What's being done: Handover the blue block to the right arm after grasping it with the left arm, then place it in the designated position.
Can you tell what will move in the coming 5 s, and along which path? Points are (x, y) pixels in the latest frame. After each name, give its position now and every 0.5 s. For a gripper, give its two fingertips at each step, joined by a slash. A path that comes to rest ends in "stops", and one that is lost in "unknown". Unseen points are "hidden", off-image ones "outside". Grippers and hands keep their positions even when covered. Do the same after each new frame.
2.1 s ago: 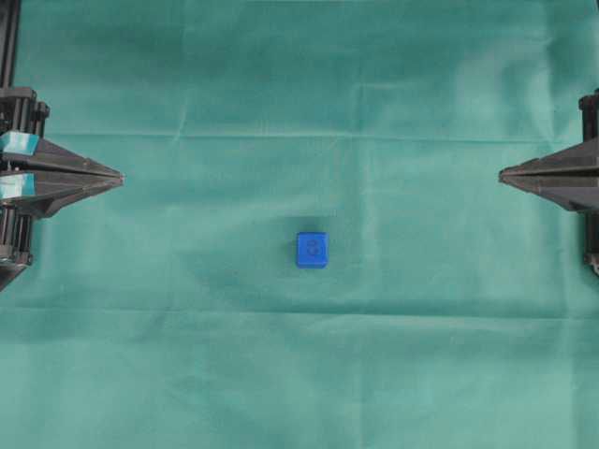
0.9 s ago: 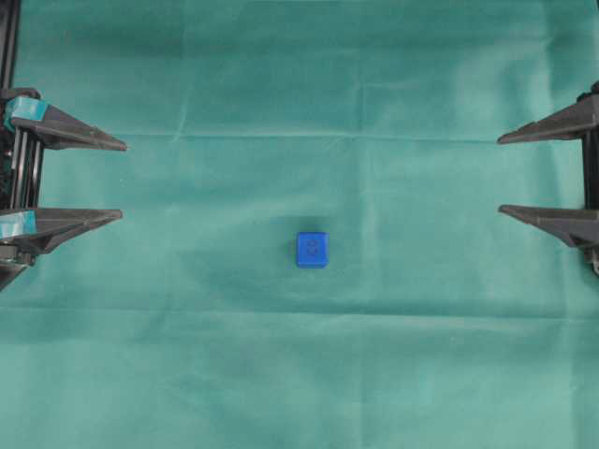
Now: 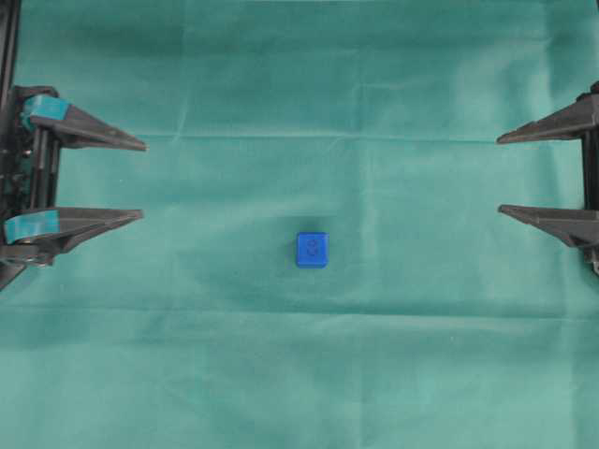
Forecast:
robot's left gripper: (149, 132)/(142, 220) (234, 132)/(230, 220) (331, 133)/(330, 222) (335, 143)/(335, 228) (335, 162)/(335, 241) (332, 172)/(333, 249) (332, 172)/(334, 249) (331, 172)/(333, 249) (333, 173)/(334, 250) (327, 187)/(328, 259) (325, 206)/(326, 271)
robot's right gripper: (519, 217)/(511, 130) (515, 218)/(507, 132) (512, 219)/(505, 133) (512, 219)/(504, 133) (511, 219)/(504, 133) (511, 220)/(503, 134) (510, 220)/(502, 134) (509, 219)/(501, 133) (506, 220)/(498, 134) stops

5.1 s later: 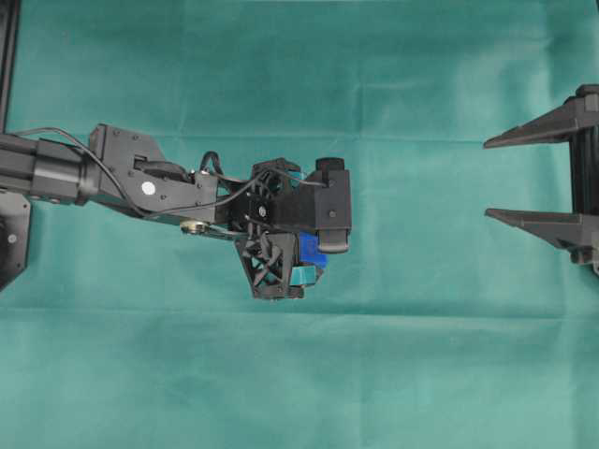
blue block: (312, 250) (312, 250) (312, 250) (312, 249) (312, 248) (313, 242) (315, 221) (307, 208) stops
robot's left gripper: (325, 210)/(325, 273) (319, 218)/(320, 278) (320, 220)/(321, 280) (319, 222)/(319, 278) (320, 236)/(321, 263) (321, 223)/(321, 254) (321, 198)/(321, 234) (315, 185)/(314, 224) stops

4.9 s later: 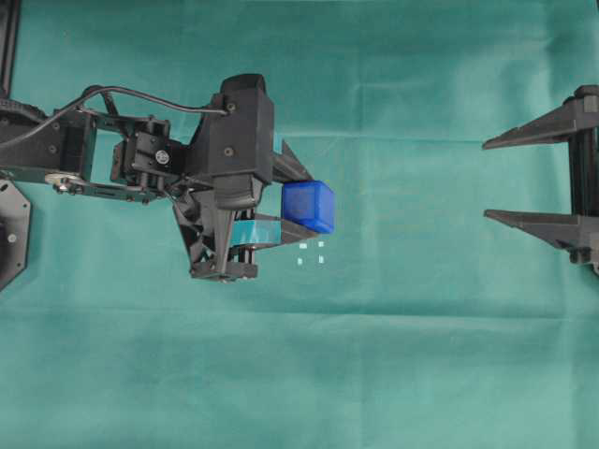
blue block: (308, 207) (309, 198) (300, 194) (292, 190) stops
robot's left gripper: (317, 184)/(316, 223) (316, 175)/(314, 216) (301, 167)/(299, 209) stops
robot's right gripper: (502, 223)/(496, 137) (503, 224)/(496, 137) (503, 224)/(497, 137) (503, 225)/(497, 137) (501, 229)/(504, 137) (492, 228)/(512, 168) (485, 223)/(503, 169) (486, 223)/(503, 170) (464, 225)/(475, 173) (402, 224)/(401, 171) (333, 226)/(317, 174)

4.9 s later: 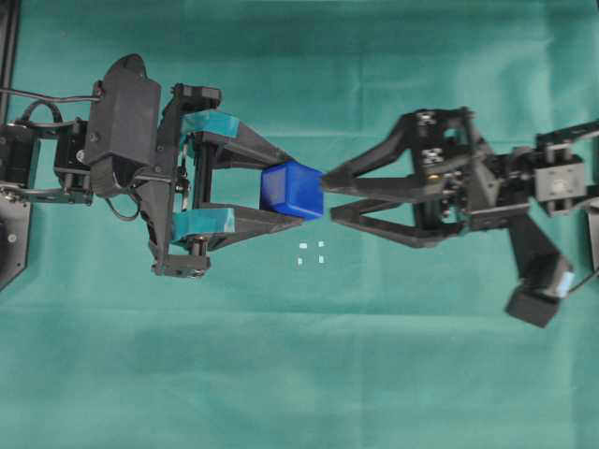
blue block: (292, 190) (292, 191) (292, 191) (291, 191) (291, 191) (291, 190) (312, 185) (331, 186) (339, 189) (343, 193) (346, 196)
robot's left gripper: (301, 168)/(299, 210) (301, 167)/(299, 209) (301, 168)/(299, 209) (300, 167)/(298, 209) (300, 168)/(298, 210) (300, 145)/(296, 235) (276, 143)/(271, 233) (257, 141)/(250, 231) stops
robot's right gripper: (346, 224)/(334, 172) (301, 224)/(280, 175) (298, 219)/(278, 176) (297, 213)/(280, 179) (297, 213)/(280, 179) (297, 212)/(280, 178) (315, 207)/(300, 173) (339, 209)/(326, 169) (339, 222)/(332, 158) (345, 230)/(341, 167) (346, 230)/(342, 167)

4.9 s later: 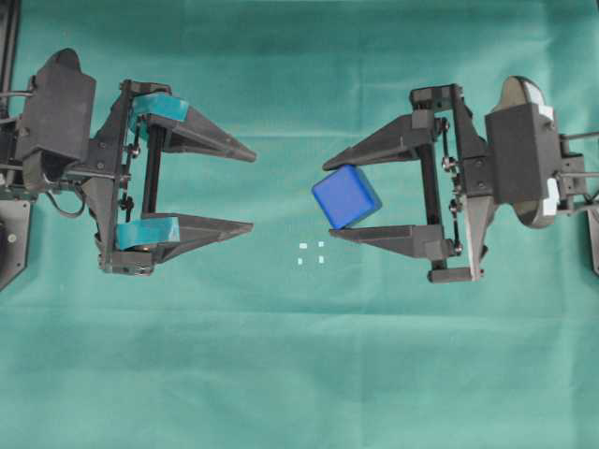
blue block: (346, 196) (346, 196) (347, 196) (353, 195) (367, 191) (370, 192) (365, 196) (357, 202) (326, 227) (300, 246) (297, 248)
robot's right gripper: (346, 230)/(341, 167) (346, 230)/(341, 167) (346, 230)/(342, 167) (348, 228)/(345, 167) (366, 219)/(370, 165) (366, 219)/(371, 165) (366, 219)/(371, 165) (350, 230)/(354, 178) (312, 259)/(314, 212) (290, 272)/(292, 230) (287, 273)/(290, 234)

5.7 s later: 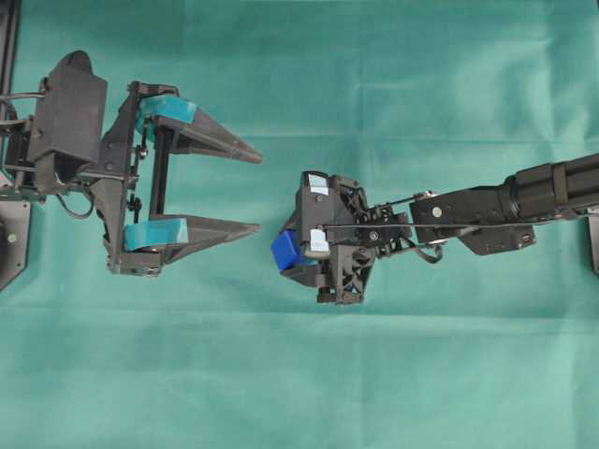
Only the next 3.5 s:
blue block: (293, 250) (302, 252) (312, 255) stops
robot's right gripper: (286, 273)/(289, 234) (286, 277)/(290, 228) (286, 280)/(291, 225) (286, 269)/(294, 210) (299, 242)/(309, 177) (314, 223)/(326, 151) (329, 218)/(340, 144) (378, 209)/(383, 127)

